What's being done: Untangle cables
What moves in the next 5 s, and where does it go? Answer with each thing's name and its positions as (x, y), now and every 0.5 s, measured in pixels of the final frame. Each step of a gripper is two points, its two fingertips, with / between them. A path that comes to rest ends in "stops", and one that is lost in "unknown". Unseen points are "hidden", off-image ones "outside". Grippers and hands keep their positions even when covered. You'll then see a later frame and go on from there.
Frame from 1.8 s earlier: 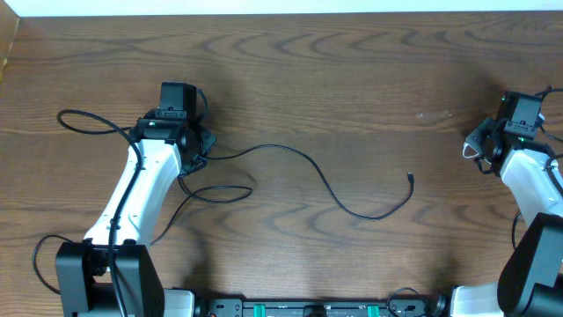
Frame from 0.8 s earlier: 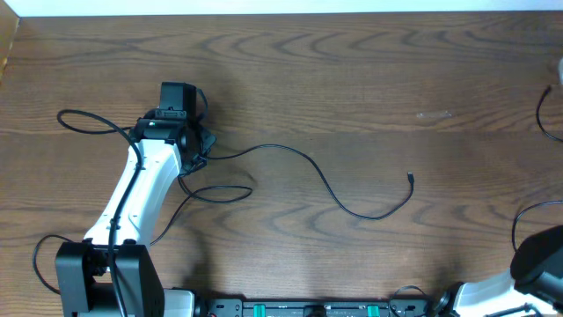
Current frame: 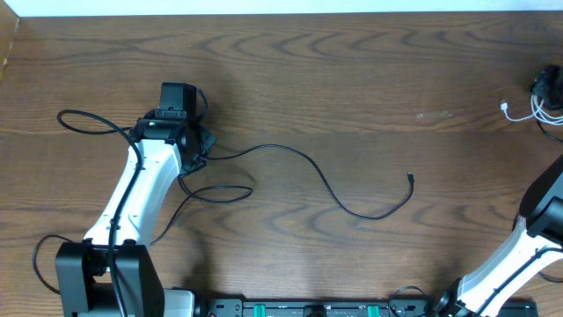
white coiled cable: (539, 111) (539, 111) (496, 105) (492, 101) stops
robot's left gripper: (198, 149)/(199, 148) (198, 149)/(199, 148) (198, 149)/(199, 148) (198, 149)/(199, 148) (201, 150)/(202, 148) (225, 141)/(226, 140) (225, 141)/(226, 140) (212, 151)/(238, 129) (206, 143)/(235, 119) (157, 157)/(191, 130) (111, 197)/(133, 160)
robot's right gripper: (545, 84)/outside (506, 79)/(539, 103) (420, 74)/(450, 89) (324, 103)/(356, 101) (285, 132)/(318, 119) (283, 136)/(316, 121) (283, 136)/(317, 122) (285, 138)/(319, 124) (286, 138)/(320, 124) (278, 144)/(309, 128) (260, 175)/(270, 143)

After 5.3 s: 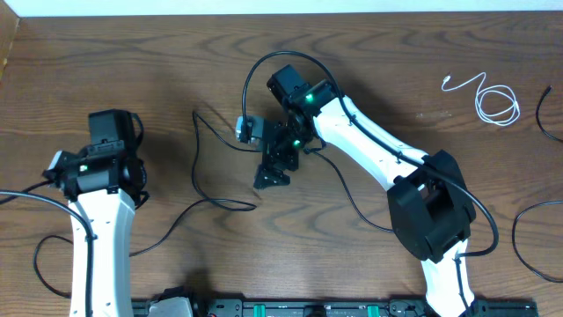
long black cable: (228, 200) (228, 200) (232, 195) (238, 187) (245, 177) (256, 166) (289, 144) (411, 99) (530, 133) (526, 128) (523, 134)
robot's right gripper: (256, 184)/(260, 151) (247, 221)/(244, 184) (232, 190)/(246, 154) (237, 163)/(258, 130) (240, 134)/(263, 109) (250, 137)/(252, 134) (280, 94)/(280, 94) (510, 9)/(510, 9) outside outside outside

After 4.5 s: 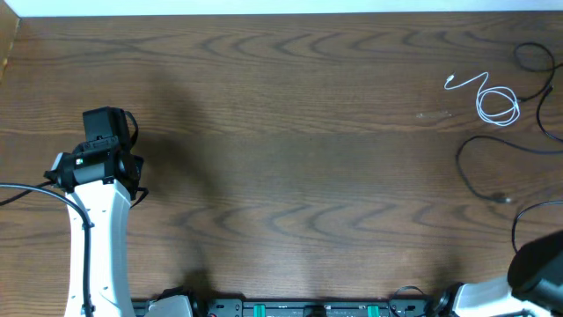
long black cable: (526, 128) (523, 134) (520, 139) (517, 145) (519, 145) (520, 146) (522, 148) stops
robot's left gripper: (105, 211)/(121, 171) (105, 211)/(121, 171) (105, 211)/(121, 171) (105, 211)/(121, 171) (105, 210)/(121, 171) (105, 206)/(120, 167) (104, 206)/(120, 166) (104, 206)/(120, 166) (103, 204)/(120, 165) (130, 166)/(165, 141) (169, 148)/(210, 138)
robot's right gripper: outside outside (512, 97)/(554, 112) (432, 98)/(460, 101) (370, 152)/(404, 149) (366, 199)/(405, 201) (383, 194)/(424, 199) (412, 177)/(452, 188) (418, 166)/(458, 175) (430, 130)/(475, 139) (417, 131)/(462, 137)

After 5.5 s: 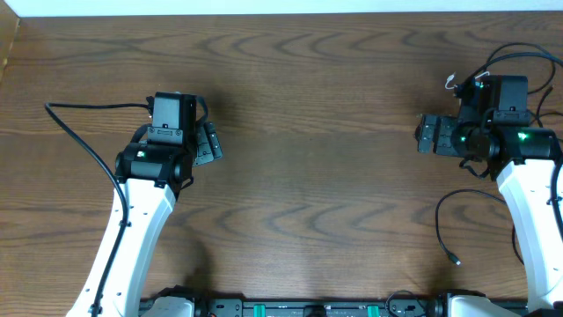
robot's left gripper: (169, 148)/(210, 138) (169, 147)/(210, 138) (170, 147)/(210, 138) (179, 134)/(220, 128) (175, 149)/(218, 150) (174, 172)/(217, 174) (179, 179)/(220, 182) (174, 180)/(215, 182) stops
robot's right gripper: (417, 131)/(462, 137) (417, 131)/(462, 137) (417, 131)/(462, 137) (417, 131)/(462, 137) (417, 131)/(462, 137) (417, 131)/(462, 137) (417, 131)/(462, 137) (417, 131)/(462, 137) (417, 131)/(462, 137) (417, 131)/(462, 137) (425, 121)/(472, 127)

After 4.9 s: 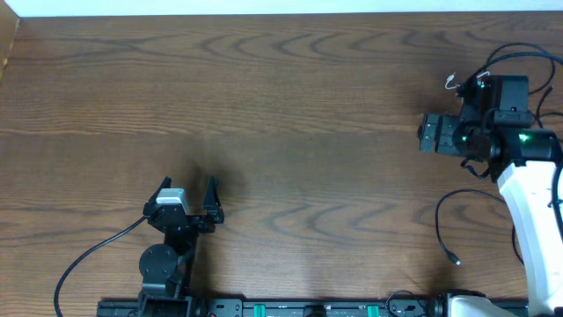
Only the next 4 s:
robot's right gripper: (420, 128)/(466, 135) (438, 111)/(489, 114) (439, 149)/(490, 152) (433, 169)/(482, 172) (432, 175)/(482, 177) stops

